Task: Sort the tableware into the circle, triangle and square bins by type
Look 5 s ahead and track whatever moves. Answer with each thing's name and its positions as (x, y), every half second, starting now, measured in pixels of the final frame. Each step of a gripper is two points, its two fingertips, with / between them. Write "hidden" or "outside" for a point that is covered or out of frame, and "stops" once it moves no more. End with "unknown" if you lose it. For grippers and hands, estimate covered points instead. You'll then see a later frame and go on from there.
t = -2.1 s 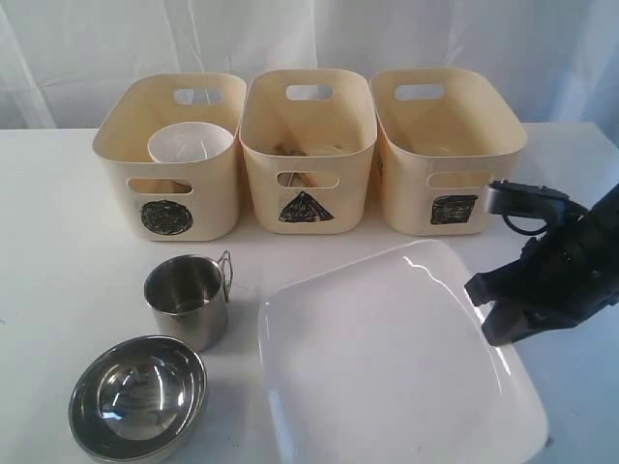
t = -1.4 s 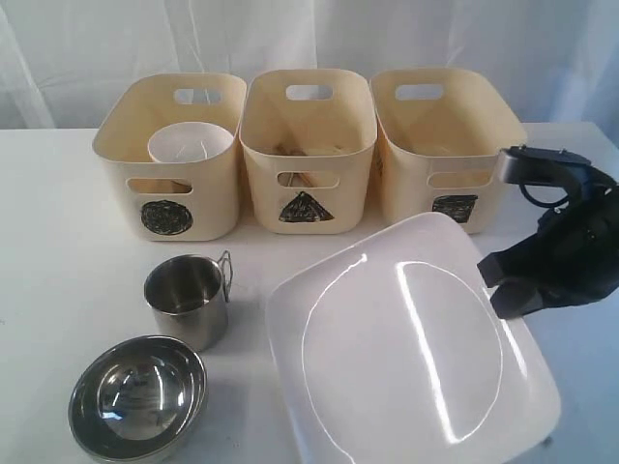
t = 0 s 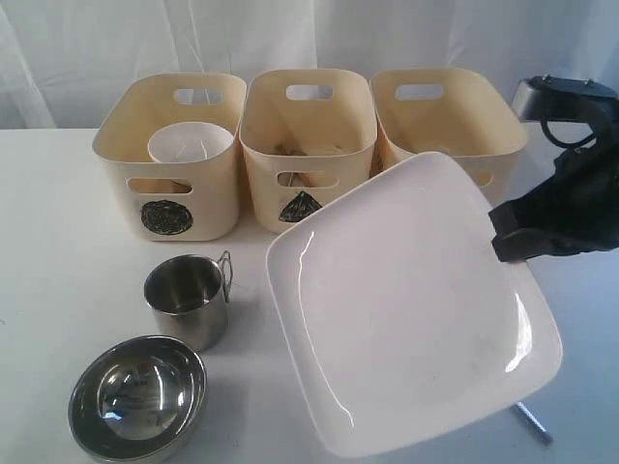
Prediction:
white square plate: (412, 305) (417, 250) (445, 191) (476, 136) (483, 92) (490, 47) (478, 95) (468, 120) stops
right gripper: (497, 251)/(492, 220) (504, 200)/(503, 169) (536, 145)/(534, 112) (566, 111)/(566, 75) outside outside (553, 19)/(552, 0) outside outside outside (466, 365)/(486, 381)

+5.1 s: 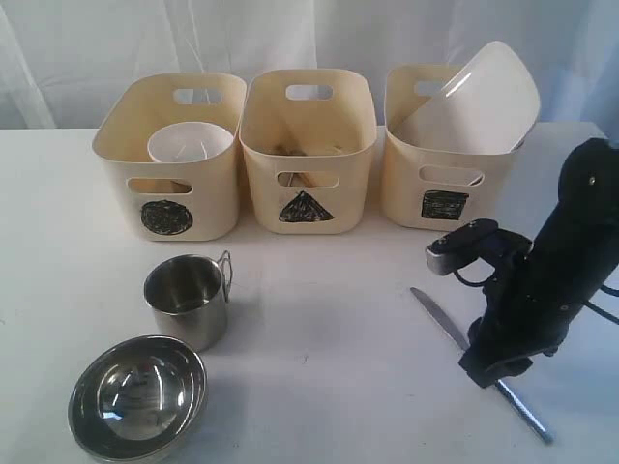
steel table knife: (481, 364) (483, 361) (484, 358) (484, 347) (470, 304) (409, 169) (351, 70) (311, 69) (297, 144) (298, 176) hidden
right gripper: (466, 365)/(486, 381) (463, 363)/(485, 375) (460, 361)/(483, 368) (458, 352)/(481, 356) (446, 310)/(469, 315) (391, 176)/(408, 186) (329, 75)/(346, 86) (282, 58)/(306, 66) (275, 70)/(303, 84) (264, 113)/(276, 94) (208, 209)/(226, 212)

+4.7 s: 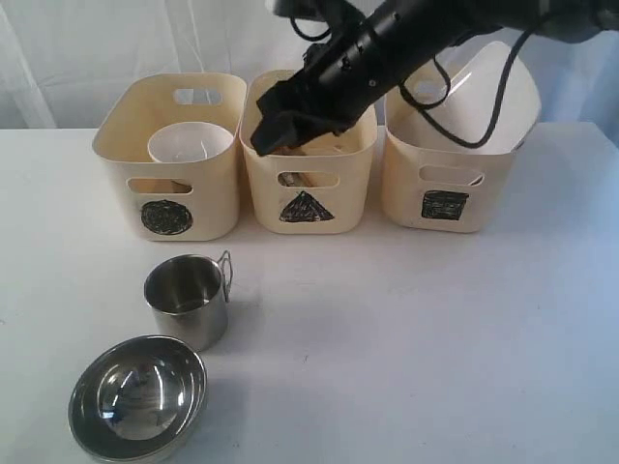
steel mug: (189, 301) (189, 301) (186, 293) (171, 253) (154, 194) (159, 97) (177, 95) (184, 117) (190, 125) (196, 133) (196, 133)
right gripper: (258, 147)/(262, 106) (189, 237)/(211, 253) (174, 257)/(197, 268) (157, 229)/(179, 242) (138, 185)/(159, 198) (145, 107)/(162, 119) (163, 106)/(179, 118) (166, 117)/(184, 127) (164, 111)/(184, 119) (162, 105)/(184, 110) (202, 218)/(236, 238)

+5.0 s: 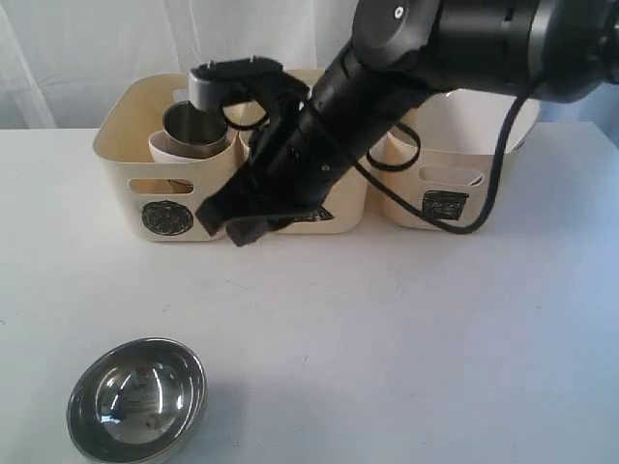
steel bowl: (136, 402) (136, 402) (136, 402) (130, 391) (139, 235) (193, 106) (214, 57) (203, 62) (198, 76) (193, 90) (197, 95)
right gripper: (202, 218)/(236, 238) (193, 346)/(186, 290) (168, 400)/(199, 385) (155, 364)/(183, 370) (155, 224)/(178, 229) (197, 114)/(215, 118) (211, 73)/(230, 78) (199, 77)/(219, 82) (195, 88)/(214, 92) (190, 99)/(209, 102) (195, 102)/(213, 104)

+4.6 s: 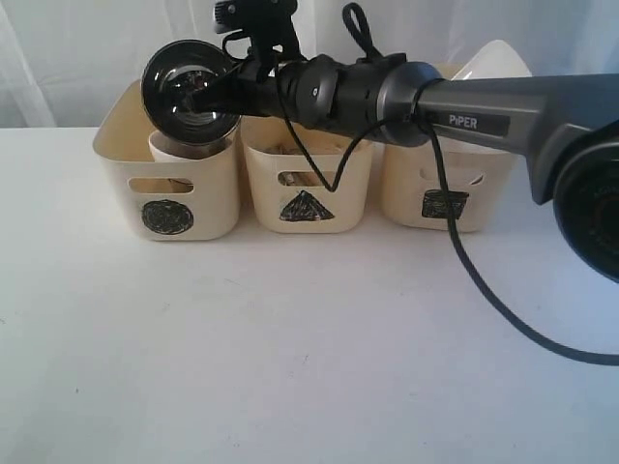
steel bowl: (192, 93) (198, 95) (203, 98) (211, 102) (230, 113) (250, 125) (265, 138) (262, 156) (253, 176) (231, 197) (219, 221)
right gripper: (190, 102)/(208, 104) (196, 102)/(215, 104) (203, 102)/(222, 103) (214, 105)/(232, 104) (237, 115)/(254, 114) (261, 125)/(277, 124) (279, 137)/(295, 135) (276, 152)/(292, 151) (268, 165)/(285, 164) (248, 179)/(267, 178) (235, 202)/(253, 200)
left gripper: outside outside outside outside outside outside outside outside (35, 102)/(21, 121) (134, 146)/(103, 167) (179, 202)/(144, 214)

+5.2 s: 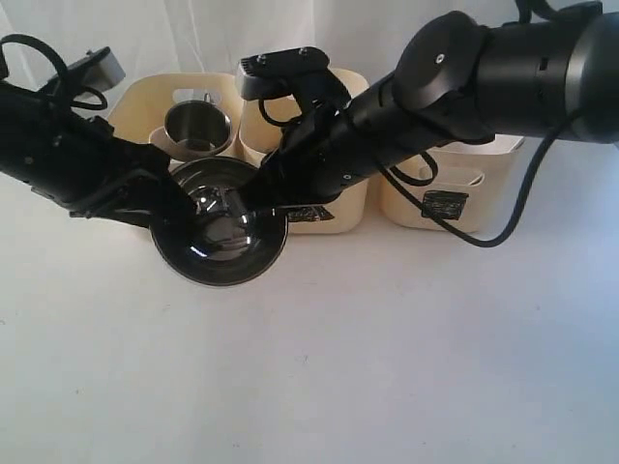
steel bowl: (219, 221) (217, 218) (215, 214) (201, 176) (187, 136) (180, 113) (177, 90) (170, 76) (149, 61) (151, 61) (174, 105)
right gripper: (235, 202)/(253, 200) (233, 196)/(250, 195) (230, 190)/(247, 191) (219, 162)/(236, 165) (207, 133)/(226, 137) (198, 122)/(223, 134) (191, 113)/(221, 133) (179, 120)/(215, 139) (172, 131)/(212, 149) stops
left gripper: (192, 209)/(162, 219) (193, 208)/(164, 216) (193, 207)/(166, 212) (186, 161)/(162, 169) (179, 112)/(157, 124) (180, 90)/(158, 100) (181, 75)/(158, 83) (177, 69)/(156, 75) (156, 54)/(137, 61) (156, 51)/(138, 60) (165, 60)/(150, 75)

